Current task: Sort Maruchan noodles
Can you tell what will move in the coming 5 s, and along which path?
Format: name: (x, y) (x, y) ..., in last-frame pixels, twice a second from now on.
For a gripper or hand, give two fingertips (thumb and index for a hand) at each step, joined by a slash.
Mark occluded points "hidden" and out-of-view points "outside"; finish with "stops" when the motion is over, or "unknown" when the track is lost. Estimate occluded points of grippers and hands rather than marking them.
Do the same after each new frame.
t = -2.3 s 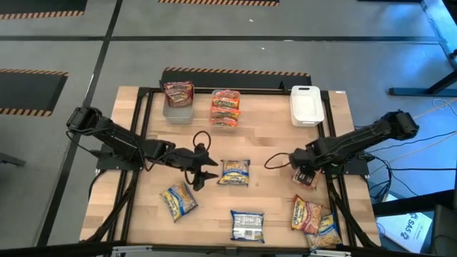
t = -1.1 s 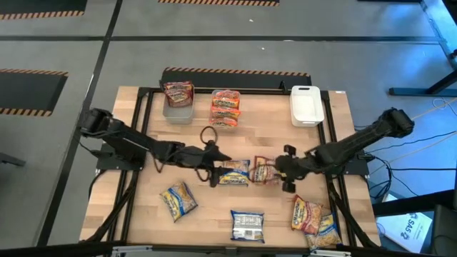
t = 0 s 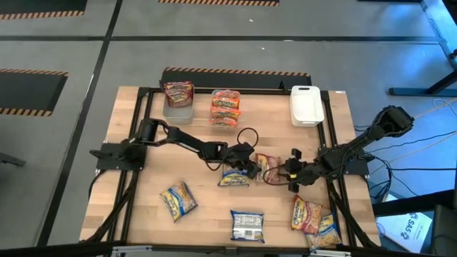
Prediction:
dark red noodle packet: (268, 168) (266, 168) (265, 168) (266, 168) (268, 167) (267, 166) (263, 162) (237, 145) (200, 120) hidden (179, 105)
robot's left gripper: (256, 165)/(261, 170) (253, 164)/(259, 169) (258, 165)/(263, 169) (260, 164)/(263, 167) (260, 163)/(263, 166) (262, 162)/(263, 164) (261, 161)/(262, 162) (238, 145)/(238, 146) (198, 121)/(198, 123) (183, 104)/(183, 105) (183, 102)/(182, 104)
robot's right gripper: (278, 174)/(278, 168) (274, 176)/(275, 170) (271, 175)/(272, 169) (270, 174)/(272, 167) (270, 174)/(272, 167) (276, 173)/(276, 167) (277, 172)/(278, 166) (277, 172)/(278, 166) (276, 169)/(277, 162) (275, 165)/(277, 159) (275, 165)/(277, 159)

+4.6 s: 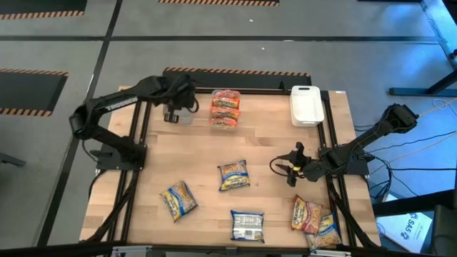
red and yellow noodle packet: (306, 215) (306, 215) (306, 215) (306, 215) (306, 215) (306, 215) (306, 215) (306, 215) (285, 195) (270, 177) (265, 169)
hand on the left: outside (152, 256)/(149, 248) (152, 245)/(151, 236) (157, 239)/(151, 230) (151, 249)/(146, 239) outside outside outside outside outside outside
robot's left gripper: (180, 102)/(180, 103) (184, 105)/(184, 106) (184, 103)/(184, 105) (183, 94)/(181, 100) (184, 87)/(183, 96) (210, 129)/(210, 137) (222, 158)/(222, 167) (221, 154)/(222, 164) (221, 154)/(222, 165) (223, 160)/(223, 170) (244, 167)/(247, 176)
robot's right gripper: (275, 165)/(277, 158) (275, 165)/(277, 159) (275, 164)/(277, 158) (275, 165)/(277, 159) (275, 165)/(277, 159) (275, 175)/(275, 168) (284, 190)/(284, 184) (306, 215)/(308, 210) (294, 213)/(296, 207) (265, 173)/(268, 167) (276, 165)/(279, 159)

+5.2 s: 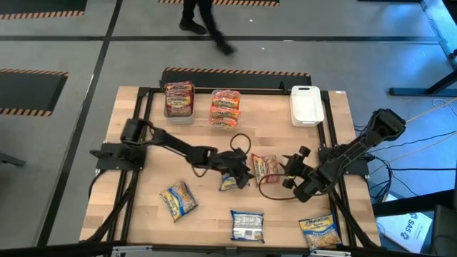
red and yellow noodle packet: (266, 169) (266, 169) (264, 168) (261, 166) (259, 165) (254, 162) (250, 159) (223, 136) (189, 108) hidden hidden
robot's left gripper: (250, 170)/(254, 176) (252, 166)/(257, 170) (254, 167)/(259, 171) (255, 164)/(259, 168) (256, 163)/(258, 165) (258, 162)/(259, 165) (252, 155)/(253, 158) (213, 129)/(214, 133) (182, 104)/(181, 109) (182, 105)/(181, 108) (181, 113)/(180, 117)
robot's right gripper: (279, 163)/(282, 157) (275, 169)/(277, 162) (271, 172)/(274, 166) (266, 171)/(269, 164) (266, 170)/(269, 164) (266, 176)/(268, 170) (275, 181)/(276, 174) (274, 178)/(276, 171) (274, 174)/(276, 168) stops

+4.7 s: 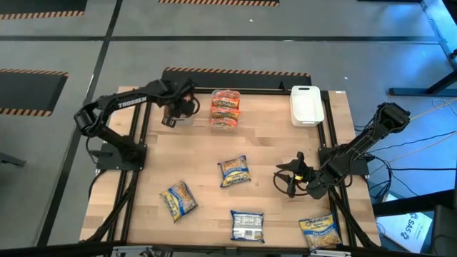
blue and yellow noodle packet: (234, 171) (234, 171) (234, 171) (234, 171) (234, 171) (235, 171) (238, 172) (241, 176) stops
robot's left gripper: (181, 110)/(180, 113) (180, 112)/(179, 116) (182, 102)/(180, 110) (198, 109)/(199, 118) (216, 139)/(216, 148) (225, 164)/(226, 173) (223, 159)/(226, 167) (227, 175)/(230, 183) (235, 172)/(235, 182) stops
robot's right gripper: (274, 174)/(276, 167) (274, 173)/(276, 167) (274, 174)/(276, 168) (274, 173)/(276, 167) (270, 173)/(273, 165) (253, 182)/(255, 171) (248, 179)/(250, 168) (252, 162)/(256, 153) (258, 175)/(262, 167) (250, 177)/(255, 173) (245, 177)/(250, 172)

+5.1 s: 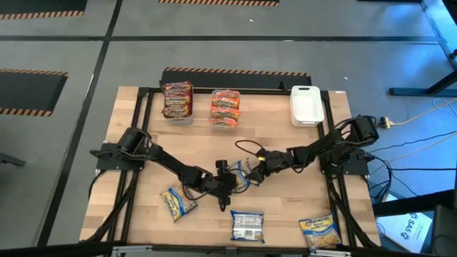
blue and yellow noodle packet: (242, 174) (240, 173) (240, 172) (258, 143) (276, 115) (287, 98) hidden hidden hidden (281, 94) (282, 94)
white plastic bin: (306, 106) (306, 106) (306, 106) (306, 106) (306, 106) (305, 106) (302, 106) (299, 106) (289, 107) (282, 107) (283, 107)
robot's left gripper: (233, 176)/(234, 185) (235, 176)/(235, 185) (235, 176)/(235, 185) (229, 172)/(229, 181) (228, 172)/(228, 182) (228, 171)/(228, 181) stops
robot's right gripper: (244, 177)/(250, 172) (243, 174)/(247, 170) (244, 173)/(246, 171) (249, 169)/(249, 167) (273, 138)/(274, 136) (296, 95)/(297, 94) (307, 99)/(307, 98) (297, 102)/(297, 101) (286, 95)/(286, 93) stops

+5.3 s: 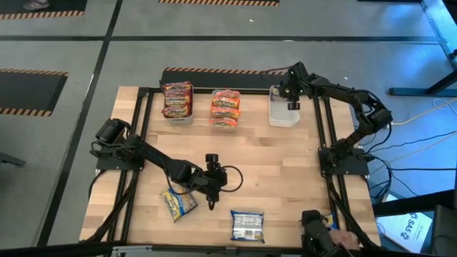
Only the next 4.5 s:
blue and white noodle packet: (247, 226) (247, 226) (247, 226) (247, 226) (247, 226) (247, 225) (248, 223) (248, 222) (251, 220) (250, 211)
robot's left gripper: (226, 170)/(226, 179) (226, 170)/(226, 179) (228, 171)/(229, 180) (231, 186)/(230, 196) (232, 209)/(230, 219) (241, 204)/(241, 213) (242, 198)/(243, 207) (242, 199)/(242, 208) (237, 196)/(236, 206) (236, 203)/(234, 215)
robot's right gripper: (286, 95)/(286, 89) (285, 90)/(286, 81) (272, 107)/(273, 98) (259, 172)/(257, 162) (258, 227)/(253, 215) (251, 247)/(246, 236) (248, 237)/(245, 228) (248, 231)/(248, 230) (251, 230)/(251, 230) (247, 215)/(247, 215)

